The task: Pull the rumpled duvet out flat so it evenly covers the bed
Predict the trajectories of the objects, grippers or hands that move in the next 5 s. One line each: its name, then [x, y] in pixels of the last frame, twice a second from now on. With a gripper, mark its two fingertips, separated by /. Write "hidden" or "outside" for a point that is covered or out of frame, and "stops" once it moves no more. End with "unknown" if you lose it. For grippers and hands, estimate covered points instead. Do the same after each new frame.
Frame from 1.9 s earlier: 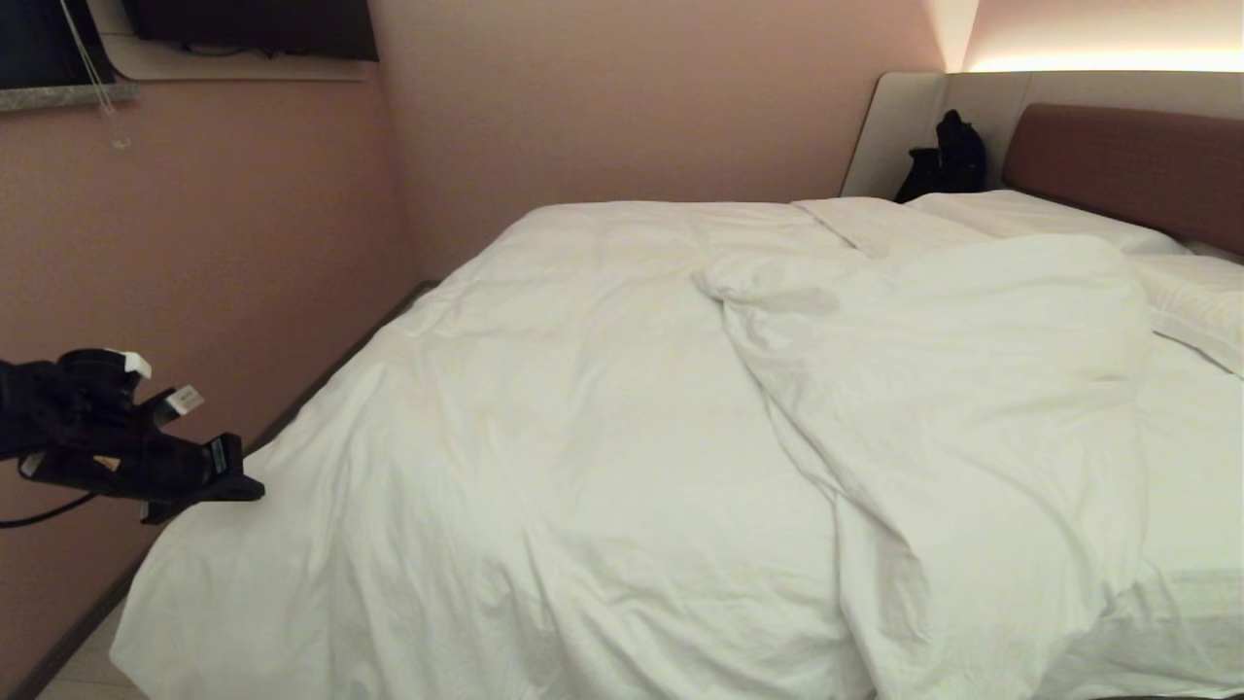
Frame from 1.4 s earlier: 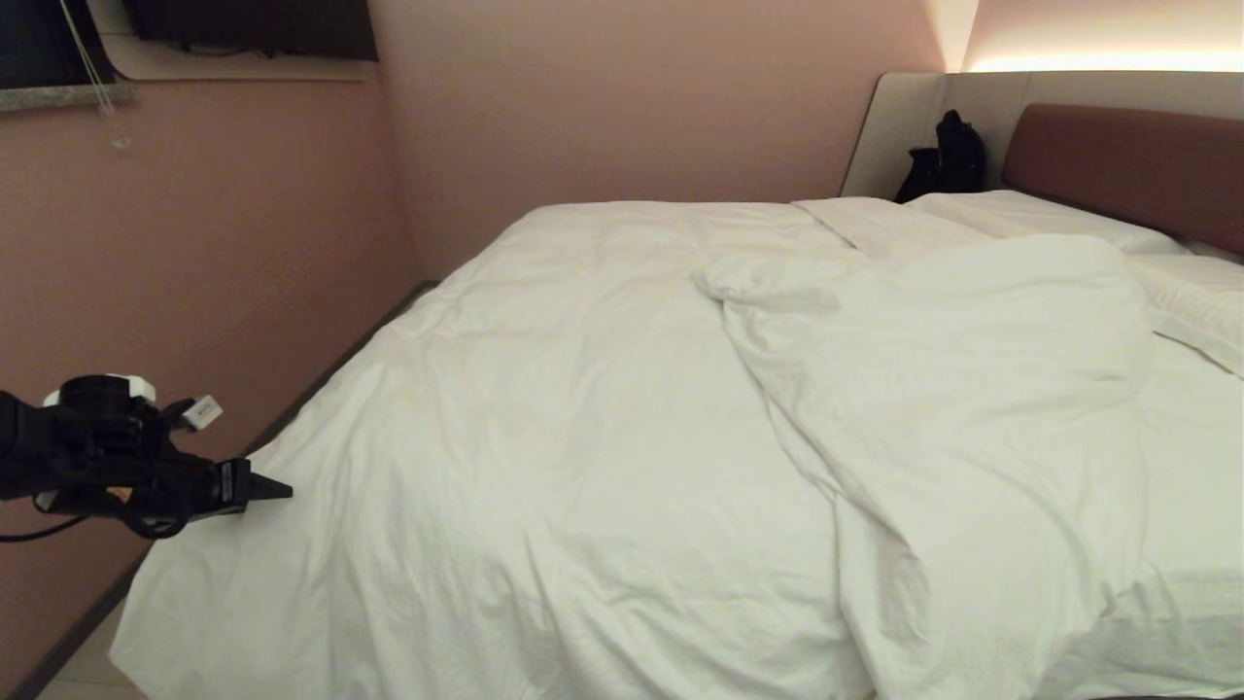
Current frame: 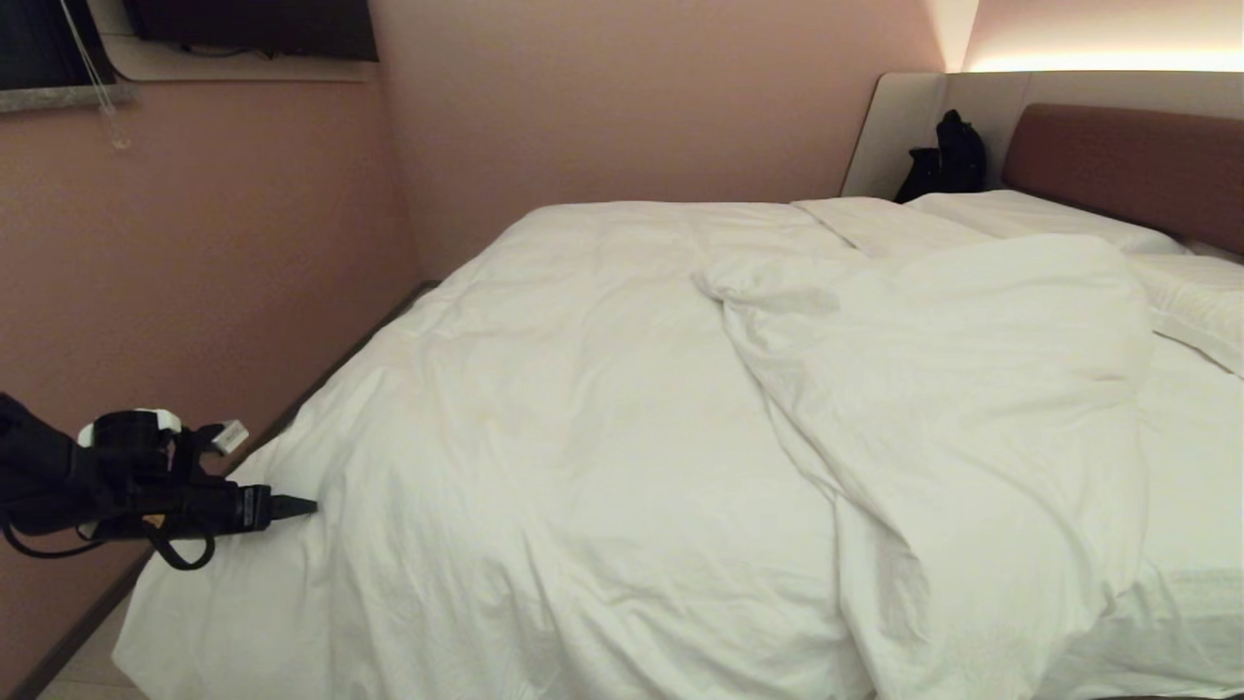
robot's left gripper: [267, 514]/[328, 505] [268, 515]/[329, 507] [279, 514]/[318, 508] [296, 510]/[298, 510] [292, 514]/[294, 514] [259, 519]/[262, 518] [245, 516]/[248, 515] [225, 518]/[227, 518] [225, 525]/[228, 525] [207, 526]/[250, 522] [179, 494]/[245, 490]

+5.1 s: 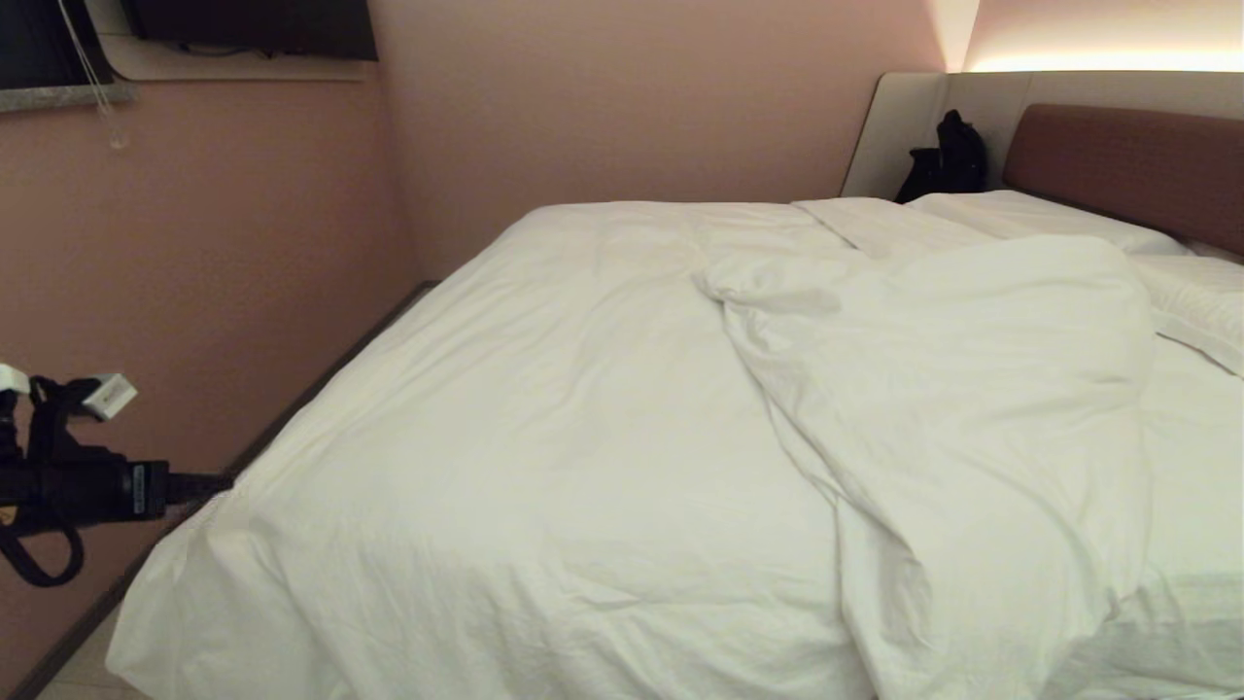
robot's left gripper: [171, 483]/[240, 479] [85, 405]/[179, 380] outside/[106, 349] outside/[63, 353] outside/[20, 361] outside outside outside stops

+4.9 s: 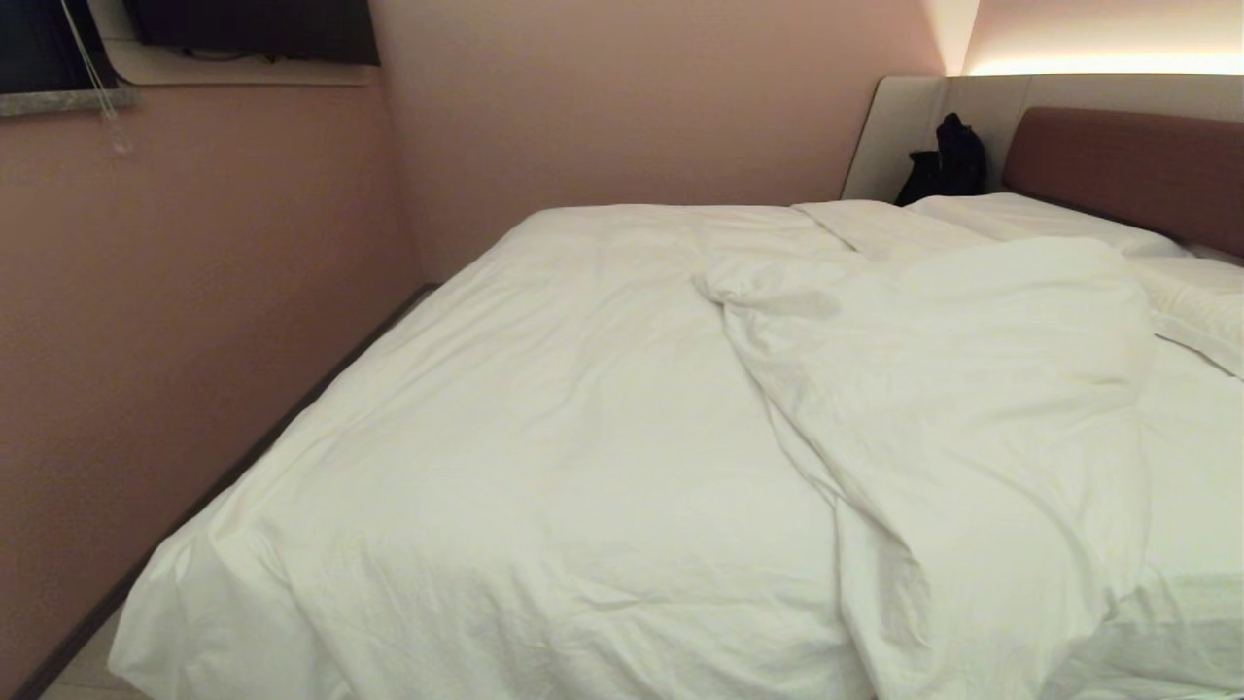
white duvet: [682, 473] [682, 473] [682, 473] [682, 473] [682, 473] [682, 473] [676, 473] [639, 471] [571, 468] [507, 463] [457, 456]

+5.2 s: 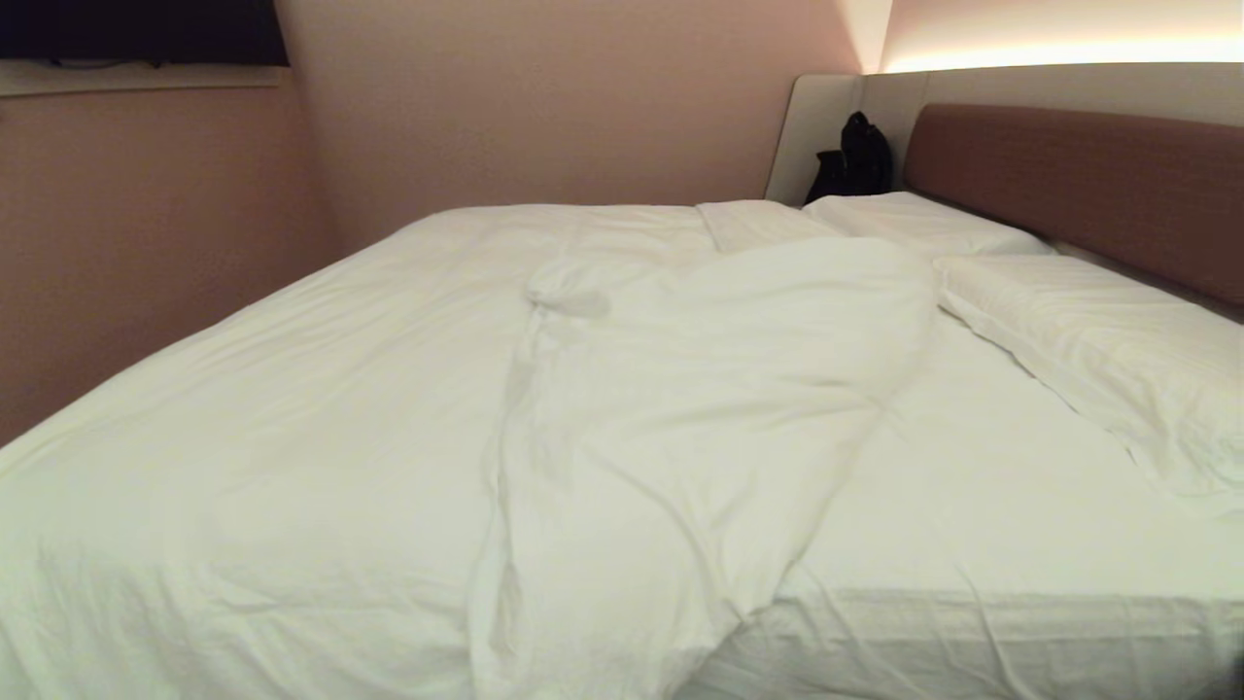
white duvet: [439, 453] [414, 449] [389, 445] stops

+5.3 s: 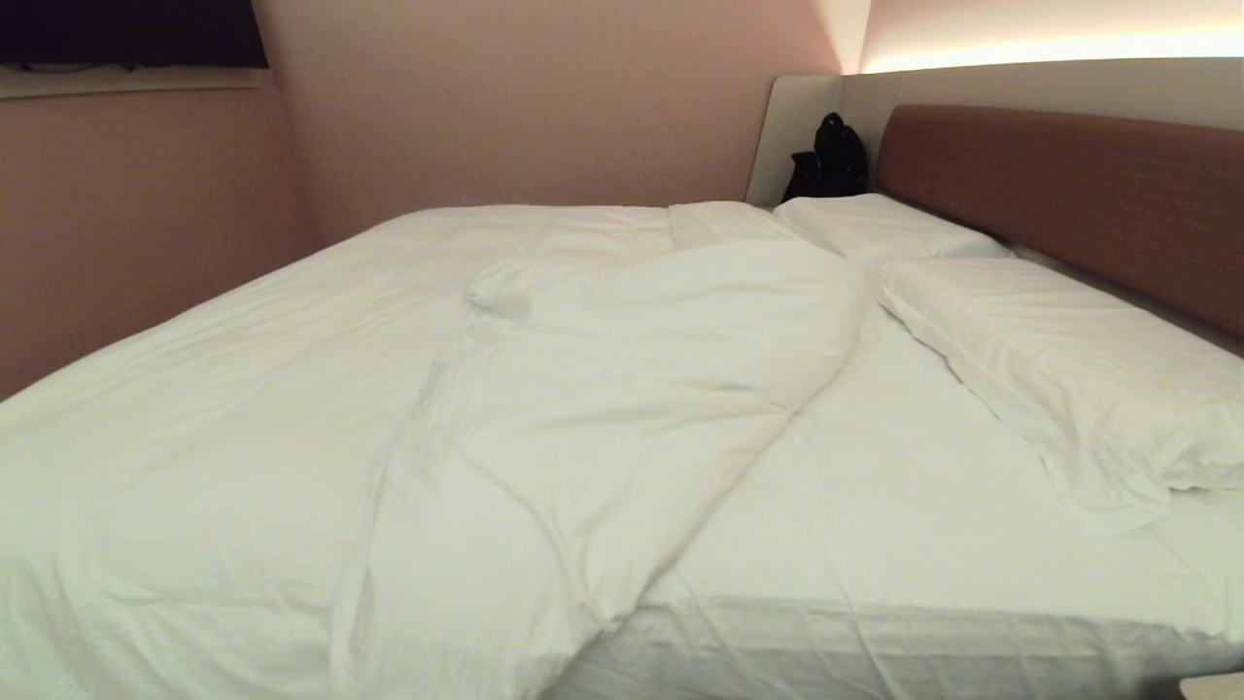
robot's right gripper: outside outside outside outside outside [1036, 81]/[1036, 81] [897, 169]/[897, 169] [796, 236]/[797, 237] [729, 283]/[729, 283] [686, 328]/[687, 328] [648, 368]/[648, 368]

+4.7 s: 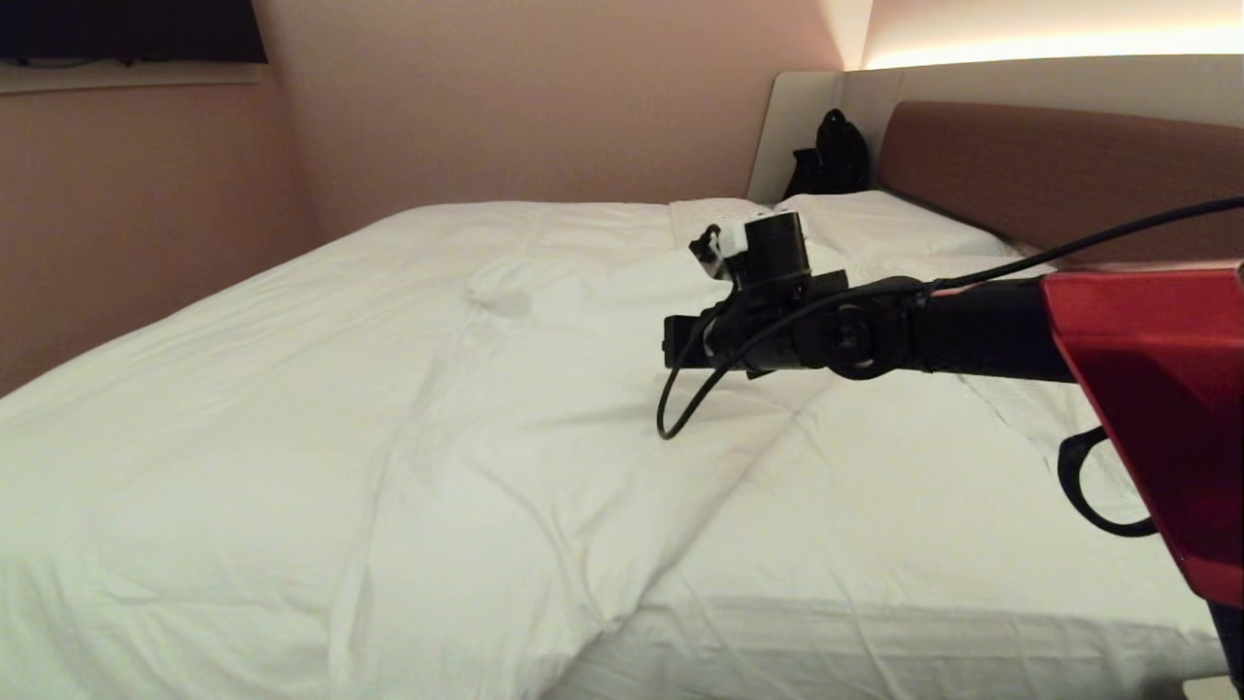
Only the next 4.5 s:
robot's right gripper: [669, 347]/[669, 347] [634, 385]/[634, 385] [608, 406]/[648, 395] [602, 428]/[656, 399] [595, 444]/[648, 401] [591, 473]/[643, 428] [598, 491]/[649, 447] [612, 479]/[640, 455] [629, 458]/[629, 458] [636, 444]/[637, 444]

